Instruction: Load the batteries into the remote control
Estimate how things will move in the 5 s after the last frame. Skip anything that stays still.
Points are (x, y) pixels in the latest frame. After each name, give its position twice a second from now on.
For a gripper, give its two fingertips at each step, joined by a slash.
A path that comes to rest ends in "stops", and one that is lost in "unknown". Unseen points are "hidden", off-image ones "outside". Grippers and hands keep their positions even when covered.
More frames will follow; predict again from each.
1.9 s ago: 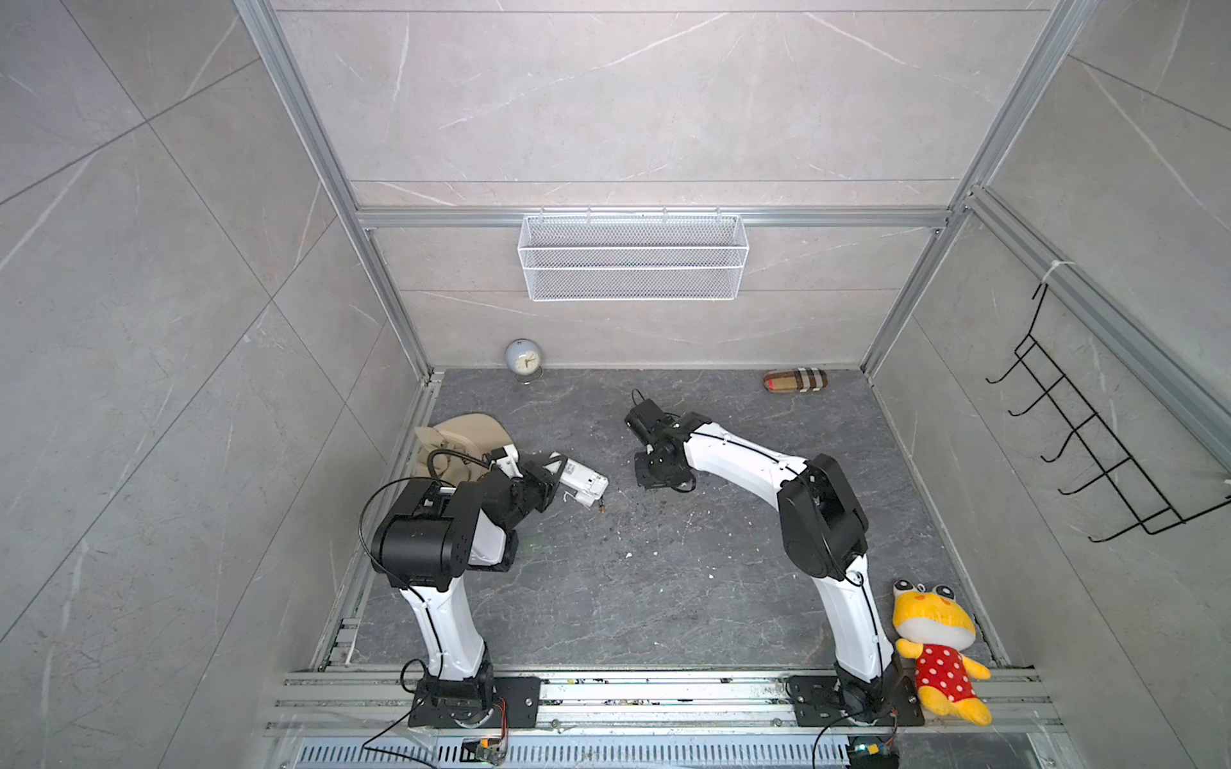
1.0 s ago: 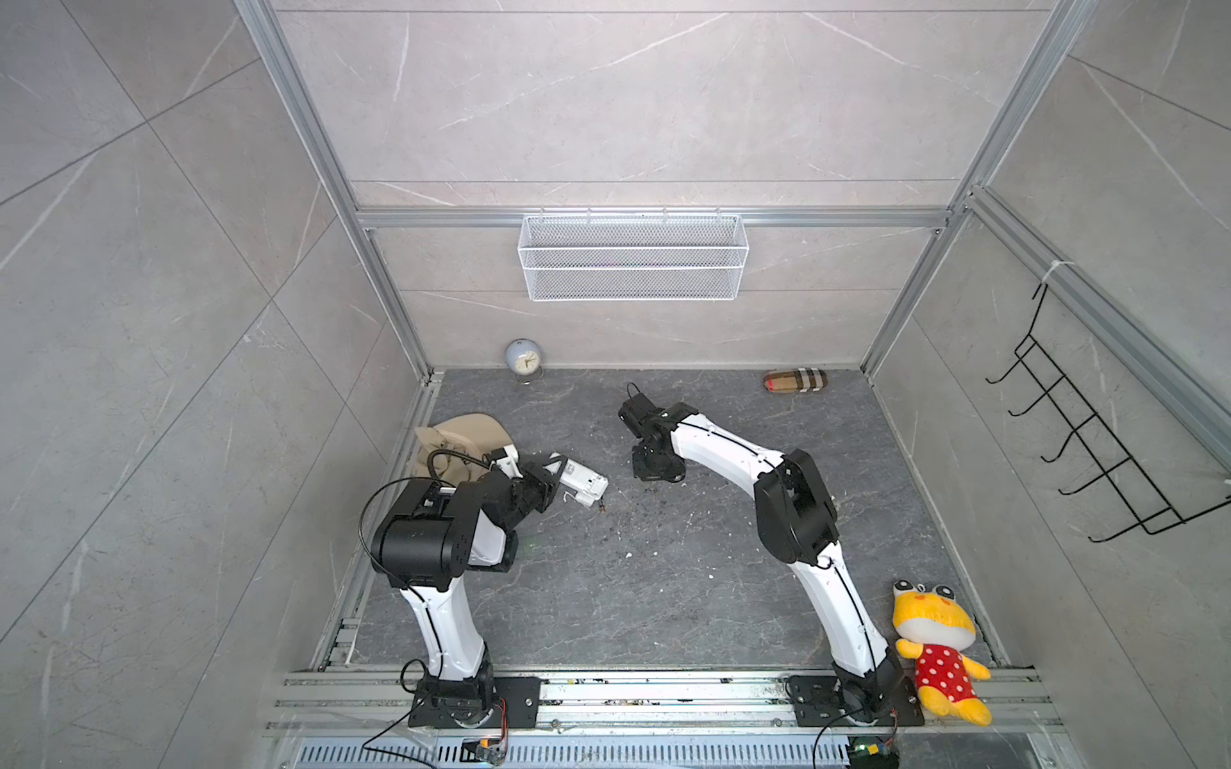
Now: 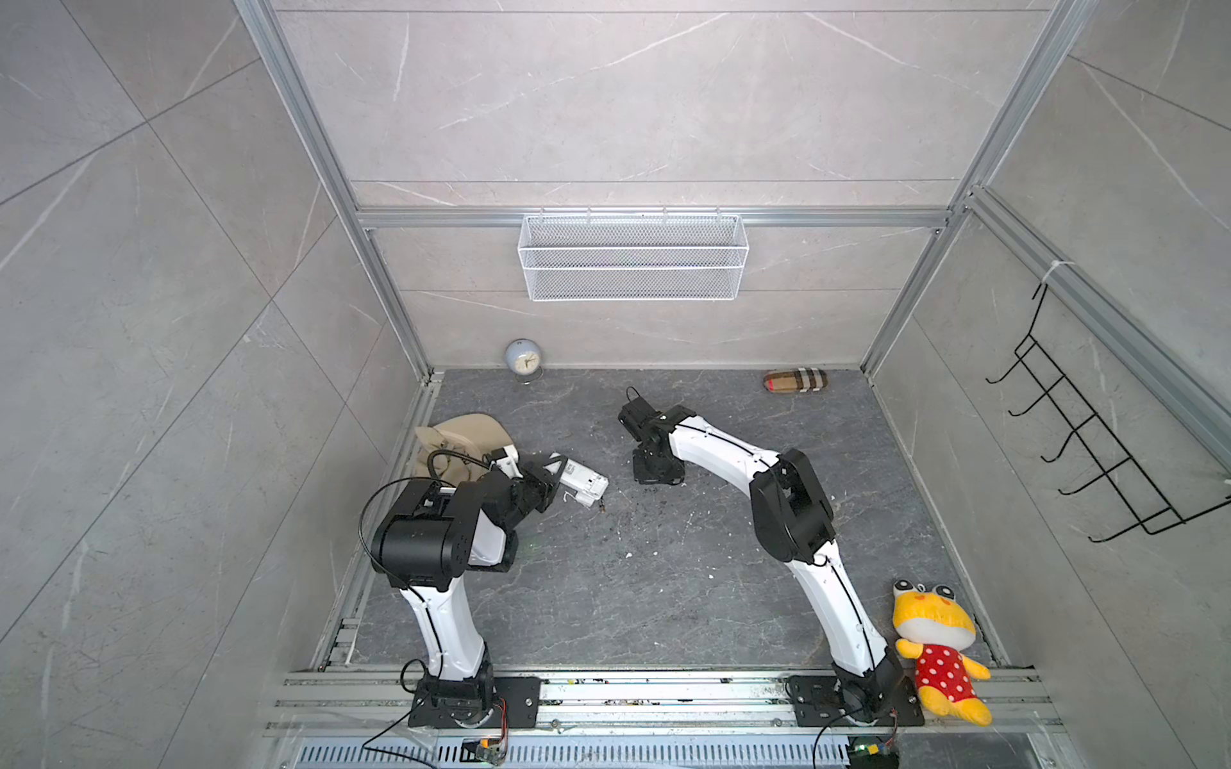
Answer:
white remote control: (579, 479) (589, 461) (599, 448) (608, 445) stops
small dark battery: (658, 481) hidden hidden (647, 463) (635, 455) stops
robot's left gripper: (565, 464)/(566, 459) (579, 447)/(579, 442) (585, 434)/(585, 429) (594, 435)/(594, 430) stops
robot's right gripper: (652, 479)/(660, 479) (658, 481)/(661, 481) (663, 460)/(666, 461) (643, 463)/(647, 464) (630, 456)/(633, 458) (628, 460)/(631, 462) (628, 453)/(631, 456) stops

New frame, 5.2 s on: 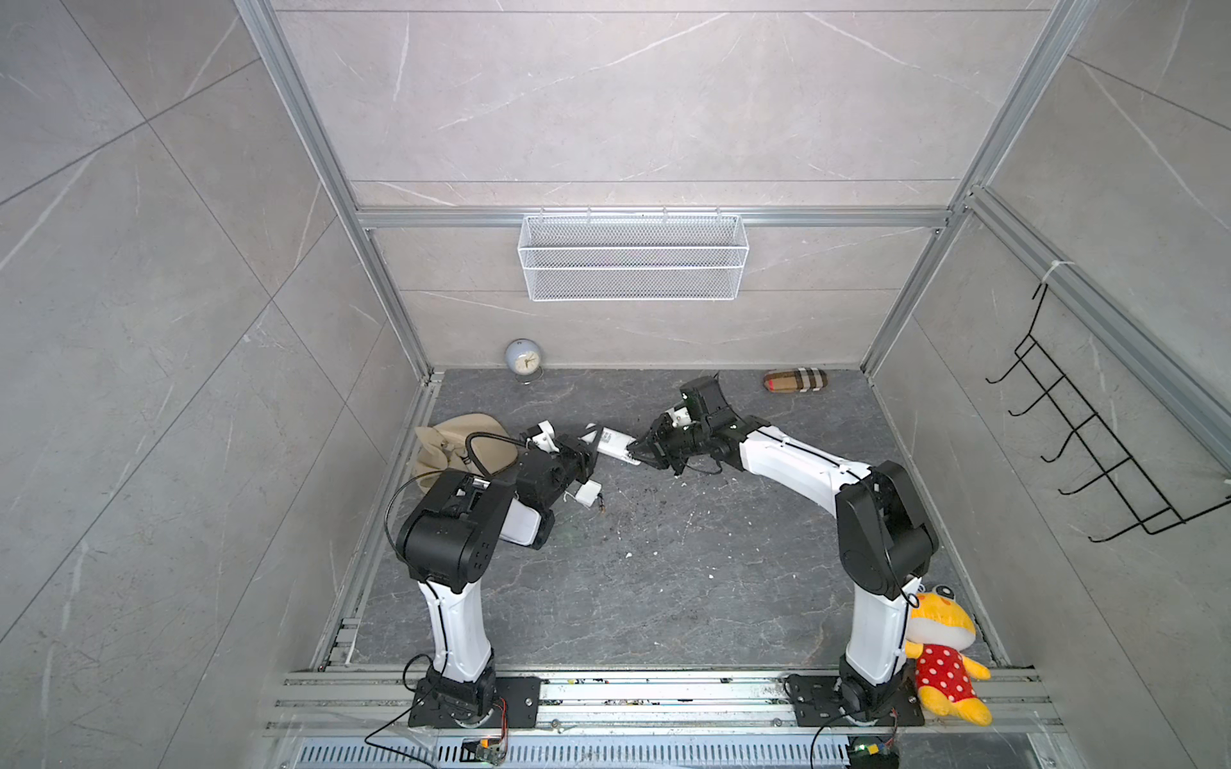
robot's right gripper: (627, 448)/(632, 456) (633, 447)/(640, 456) (642, 427)/(658, 435) (635, 436)/(665, 440) (628, 435)/(657, 436) (624, 437)/(649, 437) (623, 438)/(645, 438) stops

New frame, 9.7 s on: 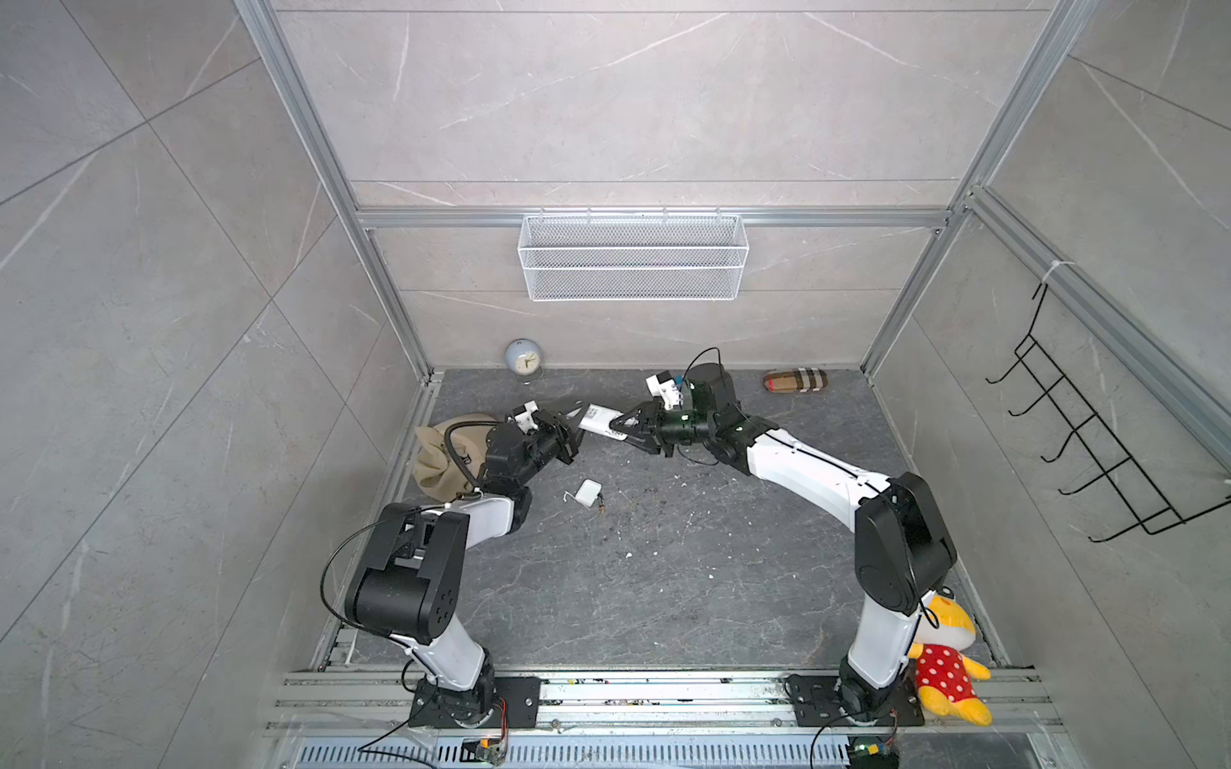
white remote control: (600, 421) (598, 425) (561, 463) (529, 499) stops
small dark battery: (614, 425) (614, 431) (577, 468) (547, 504) stops
small dark battery: (600, 504) (600, 504) (600, 504) (600, 504) hidden hidden hidden hidden (673, 492) stops
robot's left gripper: (590, 411)/(588, 405) (586, 415)/(584, 409) (535, 449)/(535, 444) (510, 488)/(514, 483) stops
robot's right gripper: (610, 425)/(615, 434) (610, 423)/(619, 436) (633, 464)/(648, 468) (612, 502)/(626, 500) (597, 495)/(611, 492) (601, 502)/(614, 498) (607, 497)/(616, 494) (663, 487)/(668, 487) (671, 487)/(679, 487) (664, 477)/(678, 476) (664, 479)/(678, 477)

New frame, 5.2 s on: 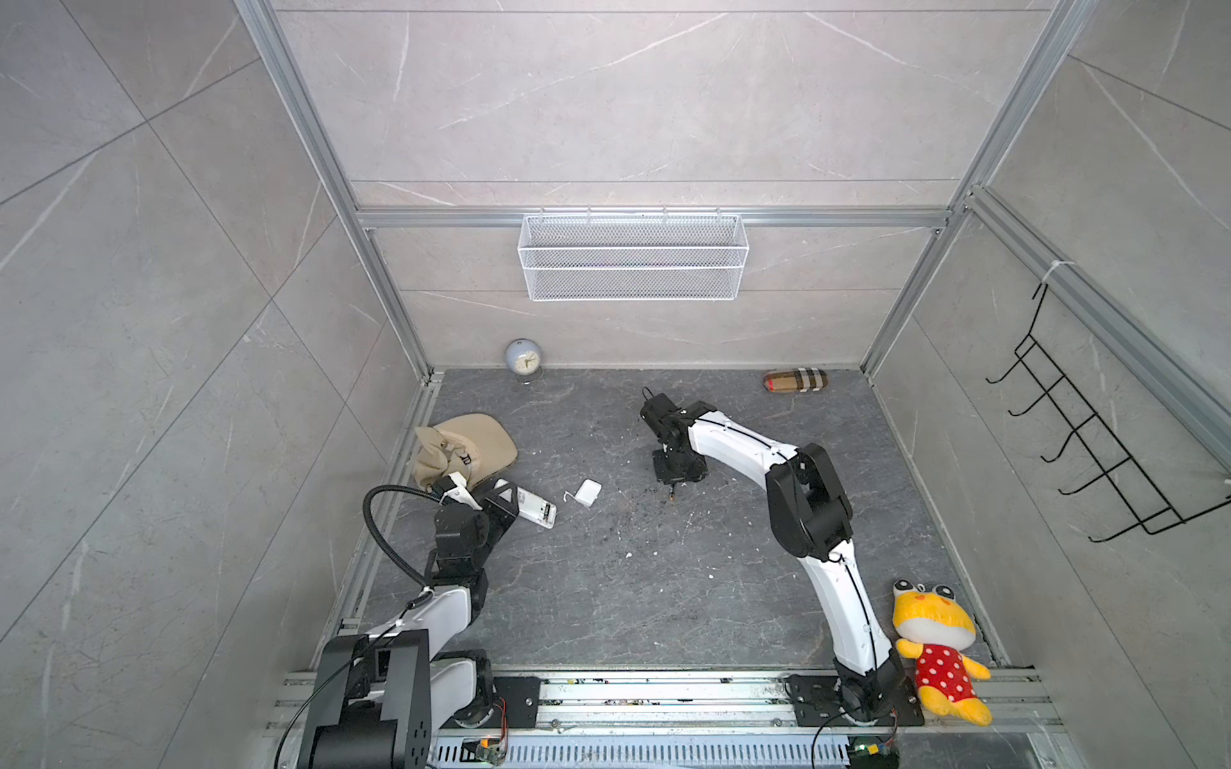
small dark battery: (673, 490) (683, 498) (689, 517) hidden hidden hidden hidden hidden hidden hidden hidden
robot's right gripper: (671, 481)/(684, 479) (687, 491)/(700, 489) (698, 504)/(710, 502) (696, 551)/(711, 545) (691, 545)/(711, 537) (678, 531)/(699, 522) (674, 522)/(697, 511) (671, 530)/(696, 516) stops

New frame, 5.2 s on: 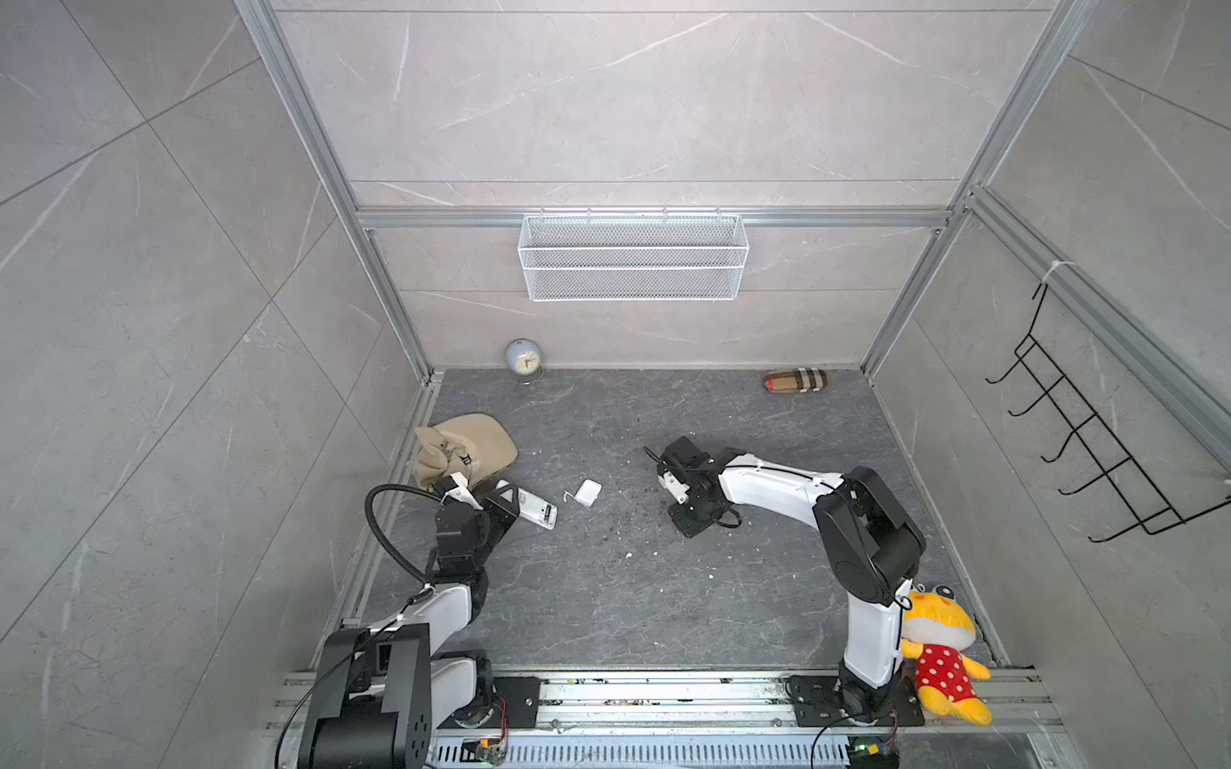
white remote control: (527, 504) (527, 504) (540, 468) (551, 455) (562, 449) (576, 451) (605, 437) (616, 437) (629, 435) (640, 433) (640, 433)
small dark battery: (546, 509) (546, 509) (562, 473) (574, 459) (584, 453) (597, 455) (624, 439) (636, 439) (649, 438) (660, 436) hidden
robot's left gripper: (512, 492)/(515, 487) (513, 492)/(516, 487) (523, 457)/(524, 452) (535, 435)/(534, 430) (542, 437)/(541, 432) (558, 442)/(557, 437) (587, 425)/(586, 420) (600, 428)/(600, 423) (619, 423)/(619, 418) stops
robot's right gripper: (683, 529)/(696, 521) (693, 521)/(699, 518) (710, 509)/(715, 508) (708, 507)/(714, 506) (707, 504)/(716, 503) (707, 503)/(713, 503) (708, 502)/(713, 503) (709, 489)/(713, 490) (694, 438)/(699, 439) (672, 430)/(676, 431) (663, 428)/(667, 429)

